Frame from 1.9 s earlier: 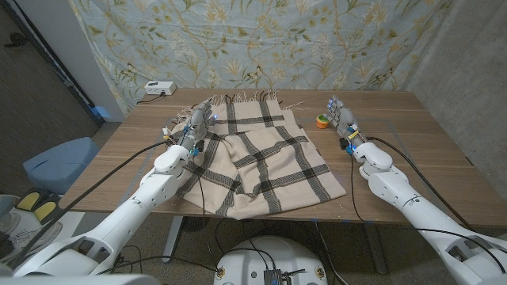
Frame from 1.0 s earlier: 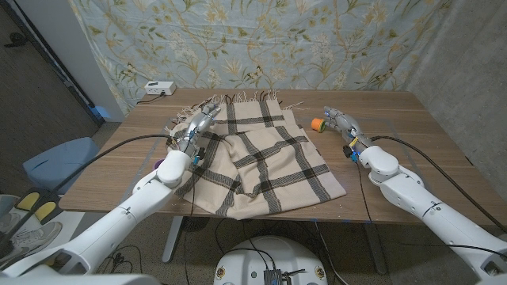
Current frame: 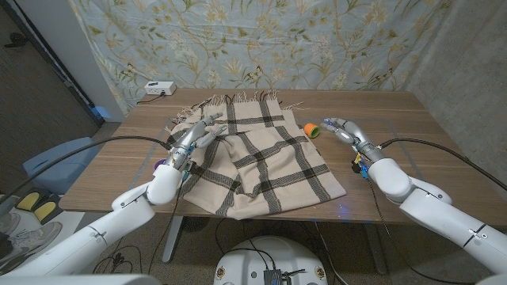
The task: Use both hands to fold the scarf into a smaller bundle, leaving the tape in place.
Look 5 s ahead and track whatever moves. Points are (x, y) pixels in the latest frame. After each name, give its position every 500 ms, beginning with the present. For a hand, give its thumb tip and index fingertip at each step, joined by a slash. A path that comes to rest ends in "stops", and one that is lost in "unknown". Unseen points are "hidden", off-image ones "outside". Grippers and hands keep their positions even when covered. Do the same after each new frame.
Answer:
left hand: (227, 127)/(222, 115) (226, 137)/(222, 124) (225, 148)/(222, 133) (223, 157)/(221, 141) (218, 164)/(212, 147) (215, 167)/(210, 152) (215, 169)/(212, 154) (216, 168)/(211, 154) (215, 168)/(209, 154) (215, 171)/(207, 155) (214, 179)/(207, 159)
right hand: (321, 125)/(324, 120) (319, 136)/(323, 130) (317, 148)/(321, 140) (315, 159)/(320, 149) (317, 173)/(323, 161) (325, 187)/(327, 170) (339, 199)/(332, 175) (333, 201)/(329, 176) (323, 196)/(317, 174) (317, 183)/(310, 170) (315, 167)/(308, 161)

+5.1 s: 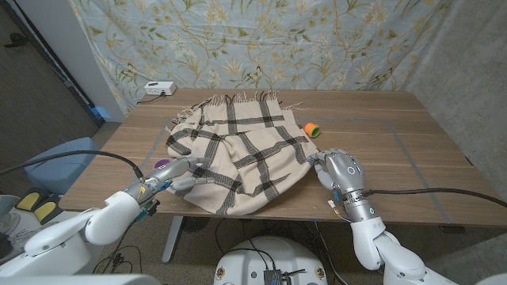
beige plaid scarf: (243, 154) (240, 151) (239, 150) (239, 150) (237, 145) (236, 139) (238, 137) (243, 134) (246, 131) (245, 127) (245, 123)
left hand: (213, 181)/(207, 161) (202, 191)/(201, 165) (196, 196)/(198, 166) (199, 199)/(199, 170) (196, 189)/(200, 172) (195, 175)/(195, 171) (196, 170)/(195, 164) (200, 152)/(199, 145) (197, 129)/(200, 121) (186, 110)/(189, 102) (174, 94)/(179, 86)
right hand: (315, 164)/(309, 158) (321, 154)/(314, 148) (325, 144)/(318, 139) (325, 137)/(320, 131) (327, 131)/(321, 125) (328, 127)/(323, 121) (333, 123)/(327, 117) (341, 117)/(337, 110) (349, 109)/(344, 100) (354, 98)/(350, 88) (355, 86)/(351, 75)

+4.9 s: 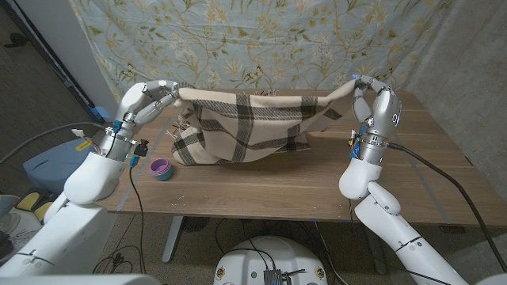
beige plaid scarf: (245, 124) (244, 119) (242, 118) (240, 117) (238, 114) (236, 112) (232, 112) (231, 115) (234, 125) (236, 129) (236, 130)
left hand: (177, 95)/(181, 86) (163, 91)/(168, 84) (162, 88)/(168, 83) (161, 84)/(168, 78) (160, 80)/(166, 74) (161, 78)/(166, 71) (159, 82)/(162, 75) (159, 85)/(159, 79) (158, 90)/(147, 75) (154, 94)/(138, 76) (154, 99)/(138, 83)
right hand: (358, 89)/(354, 78) (342, 77)/(338, 67) (330, 69)/(325, 59) (317, 62)/(312, 53) (306, 57)/(301, 50) (299, 55)/(295, 48) (294, 59)/(288, 52) (286, 66)/(282, 61) (282, 70)/(280, 60) (288, 79)/(286, 68) (296, 89)/(293, 82)

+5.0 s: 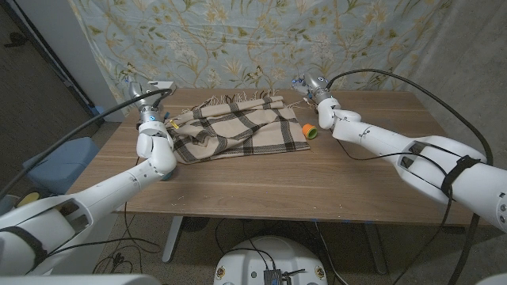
beige plaid scarf: (236, 130) (236, 130) (236, 130) (236, 130) (236, 130) (236, 130) (231, 131) (226, 133) (226, 134) (231, 134) (238, 134)
left hand: (154, 99)/(138, 83) (169, 112)/(149, 96) (183, 127)/(165, 111) (189, 140)/(175, 120) (191, 148)/(183, 125) (193, 155)/(191, 130) (192, 150)/(185, 131) (189, 142)/(183, 128) (190, 134)/(186, 121) (193, 126)/(193, 115) (198, 118)/(202, 109)
right hand: (296, 89)/(293, 82) (285, 94)/(280, 87) (276, 104)/(269, 96) (270, 109)/(266, 102) (268, 111)/(265, 105) (267, 112)/(265, 106) (267, 113)/(264, 107) (266, 123)/(263, 118) (262, 140)/(258, 134) (261, 147)/(257, 142) (261, 150)/(255, 145)

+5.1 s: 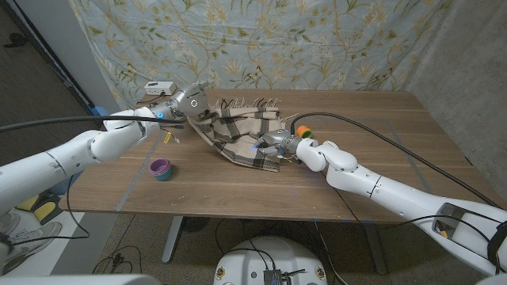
beige plaid scarf: (240, 134) (246, 134) (248, 134) (250, 136) stops
left hand: (201, 116)/(206, 107) (222, 116)/(229, 106) (240, 127)/(250, 113) (251, 134)/(262, 117) (262, 132)/(274, 112) (264, 119)/(276, 95) (252, 113)/(261, 88) (235, 112)/(248, 83) (222, 99)/(224, 85) (205, 94)/(202, 86) (190, 93)/(182, 87)
right hand: (261, 150)/(255, 145) (260, 153)/(253, 146) (260, 153)/(253, 147) (261, 154)/(254, 148) (264, 153)/(257, 147) (267, 147)/(263, 140) (275, 130)/(272, 121) (287, 106)/(286, 96) (273, 107)/(275, 95) (260, 115)/(258, 103) (252, 124)/(248, 110)

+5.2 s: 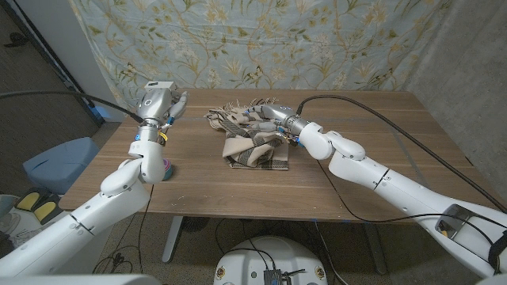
left hand: (185, 93)/(176, 87) (182, 93)/(175, 90) (184, 98)/(179, 96) (190, 103)/(185, 102) (194, 106)/(189, 104) (196, 108)/(190, 105) (198, 109)/(192, 107) (200, 110)/(195, 108) (203, 111)/(198, 108) (207, 110)/(202, 106) (210, 108)/(205, 105)
right hand: (249, 127)/(245, 112) (243, 128)/(238, 113) (237, 125)/(234, 113) (233, 120)/(233, 111) (231, 117)/(233, 110) (238, 112)/(236, 105) (248, 103)/(241, 94) (253, 97)/(246, 87) (261, 101)/(256, 93) (274, 102)/(270, 95) (283, 95)/(279, 84)

